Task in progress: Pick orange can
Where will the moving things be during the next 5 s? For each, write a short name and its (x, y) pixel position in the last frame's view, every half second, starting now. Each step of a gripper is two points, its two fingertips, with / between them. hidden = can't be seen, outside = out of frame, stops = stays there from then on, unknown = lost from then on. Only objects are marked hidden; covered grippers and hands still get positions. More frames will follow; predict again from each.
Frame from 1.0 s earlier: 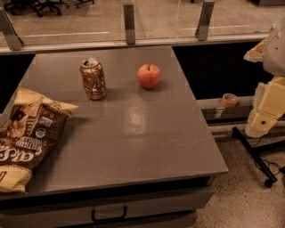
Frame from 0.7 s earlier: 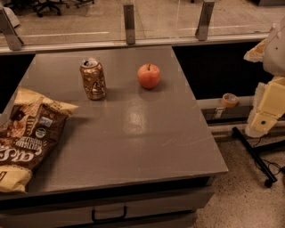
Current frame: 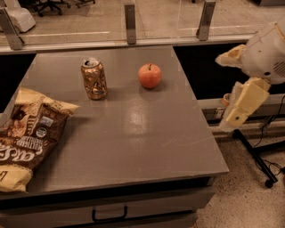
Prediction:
orange can: (93, 79) (93, 79) (93, 79) (93, 79) (93, 79) (93, 79) (93, 79) (93, 79) (93, 79) (93, 76) (95, 67)
robot gripper: (224, 129)/(217, 61) (202, 124)/(197, 60) (179, 119)/(178, 60) (154, 114)/(160, 59) (127, 109)/(145, 60) (112, 101)/(131, 55) (104, 98)/(124, 55) (98, 98)/(117, 57) (90, 95)/(105, 59) (87, 87)/(96, 63) (89, 76)/(97, 55)

